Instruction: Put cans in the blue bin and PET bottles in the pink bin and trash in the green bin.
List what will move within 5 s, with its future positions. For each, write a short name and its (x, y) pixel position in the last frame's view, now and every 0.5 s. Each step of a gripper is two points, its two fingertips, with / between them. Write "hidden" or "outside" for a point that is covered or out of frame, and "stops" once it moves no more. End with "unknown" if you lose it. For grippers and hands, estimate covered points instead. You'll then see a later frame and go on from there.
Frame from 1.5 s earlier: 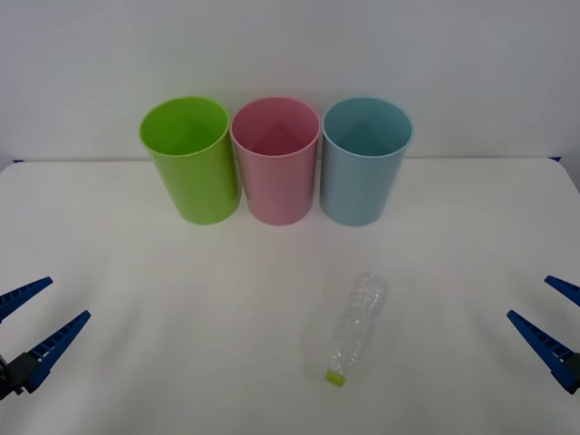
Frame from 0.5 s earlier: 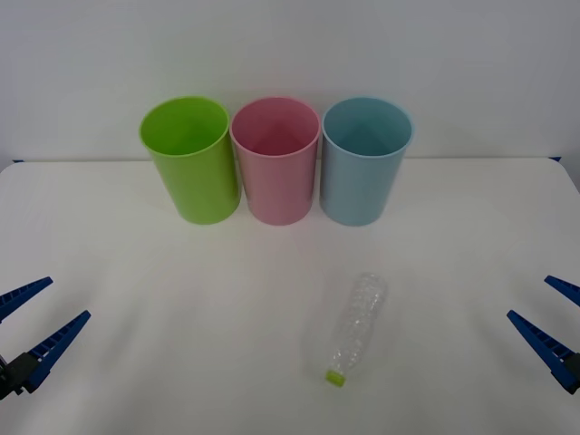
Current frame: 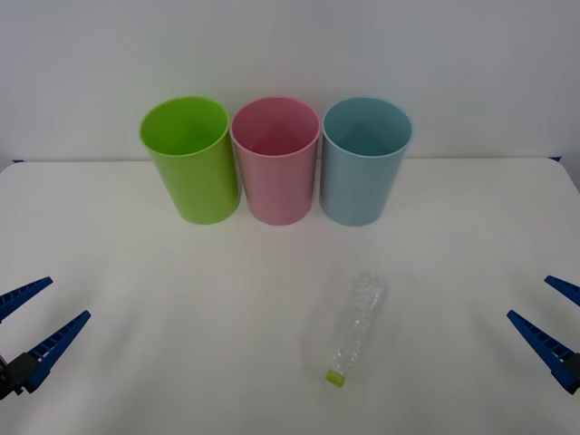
robot's right gripper: (515, 314)/(549, 281) (502, 314)/(536, 281) (470, 301)/(506, 261) (433, 300)/(463, 242) (420, 294)/(432, 230) (419, 294)/(407, 242) (430, 285)/(404, 242) (429, 308)/(398, 270) (403, 324)/(371, 287) (395, 329)/(360, 296) (384, 332)/(348, 300)

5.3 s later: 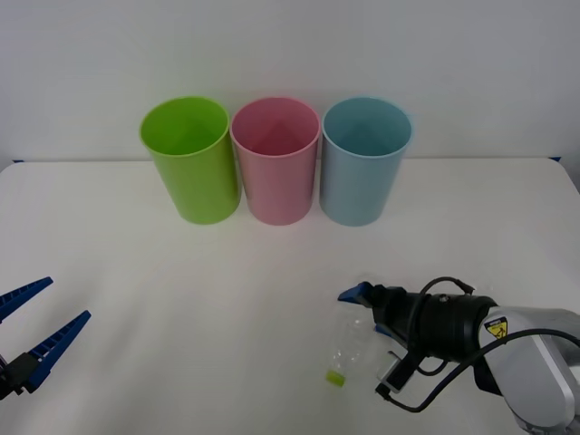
clear plastic bottle with green cap: (358, 324) (355, 323) (353, 322) (355, 320) (360, 318) (370, 319) (377, 313) (381, 292) (381, 258) (359, 185) (332, 105)
robot's right gripper: (377, 328)/(341, 298) (370, 324)/(335, 296) (357, 313)/(350, 307) (352, 309)/(352, 309) (362, 307)/(362, 306) (373, 309)/(373, 308) (375, 305)/(375, 305) (378, 292)/(378, 291) (371, 267)/(371, 266) (345, 194)/(345, 194) (320, 109)/(320, 109)

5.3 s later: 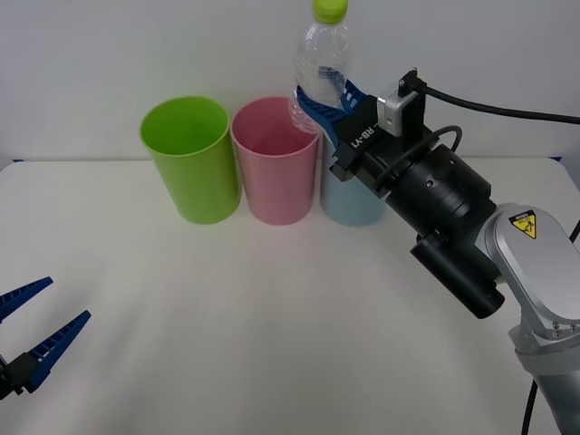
clear plastic bottle with green cap: (320, 65) (292, 58) (277, 68) (274, 69) (279, 103) (284, 136) (288, 165) stops
robot's right gripper: (310, 80)/(311, 79) (286, 68)/(287, 68) (272, 80)/(272, 80) (264, 84)/(278, 74) (247, 97)/(293, 64) (243, 93)/(290, 59) (273, 122)/(321, 80) (348, 207)/(390, 157) (394, 293)/(429, 237) (415, 331)/(445, 268) (442, 356)/(466, 288)

